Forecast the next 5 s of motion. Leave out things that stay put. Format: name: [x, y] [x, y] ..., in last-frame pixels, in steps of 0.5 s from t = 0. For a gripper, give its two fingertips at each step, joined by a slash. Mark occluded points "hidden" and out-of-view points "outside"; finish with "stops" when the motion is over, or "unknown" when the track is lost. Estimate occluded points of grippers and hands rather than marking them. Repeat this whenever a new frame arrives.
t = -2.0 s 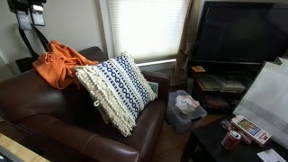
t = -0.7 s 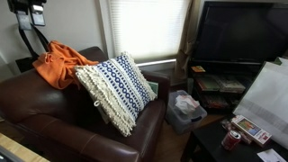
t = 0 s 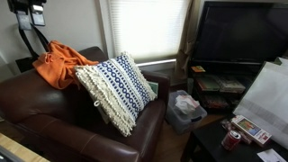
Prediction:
orange cloth: [61, 65] [61, 65] [61, 65] [61, 65] [61, 65] [61, 65] [61, 65] [61, 65] [61, 66] [61, 67] [61, 71]
gripper: [39, 26]/[26, 30] [47, 22]/[34, 26] [74, 15]/[58, 18] [83, 25]/[67, 26] [83, 28]/[66, 29] [71, 42]/[54, 43] [72, 44]/[56, 46] [72, 45]/[58, 48] [63, 47]/[50, 49] [62, 56]/[49, 57] [59, 60]/[53, 60]

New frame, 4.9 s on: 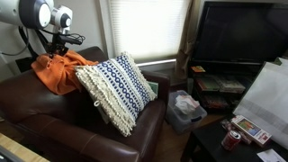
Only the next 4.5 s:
orange cloth: [61, 71] [60, 70] [56, 69] [50, 69] [47, 74] [49, 81] [51, 89] [62, 97] [75, 102] [82, 114]
gripper: [60, 60]/[52, 60] [56, 59]/[53, 59] [48, 55]/[46, 55] [39, 57]/[36, 57] [38, 59]/[35, 59] [38, 61]/[35, 62] [39, 73]/[36, 73] [52, 77]/[50, 77] [69, 76]/[68, 76] [65, 74]/[59, 75]

